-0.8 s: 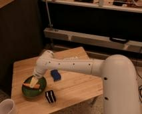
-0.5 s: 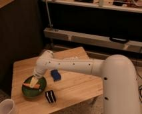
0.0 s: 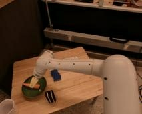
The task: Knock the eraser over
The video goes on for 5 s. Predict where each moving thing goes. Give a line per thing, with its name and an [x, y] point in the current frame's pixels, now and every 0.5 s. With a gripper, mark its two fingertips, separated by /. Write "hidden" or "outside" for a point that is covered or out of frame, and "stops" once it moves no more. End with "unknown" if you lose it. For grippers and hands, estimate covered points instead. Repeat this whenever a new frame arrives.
robot's right gripper: [38, 73]/[31, 87] [38, 73]/[31, 87] [38, 73]/[31, 87] [34, 66]/[29, 81] [34, 58]/[28, 72] [35, 69]/[32, 75] [39, 78]/[37, 81] [39, 78]/[37, 81] [37, 81]/[35, 85] [43, 94]/[41, 98] [47, 108]/[45, 113]

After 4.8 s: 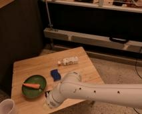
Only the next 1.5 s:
black and white striped eraser: [51, 97] [50, 97] [51, 93] [53, 83]
robot's right gripper: [45, 105]/[43, 110] [53, 106]/[50, 110] [54, 95]/[52, 98] [50, 90]/[48, 92]

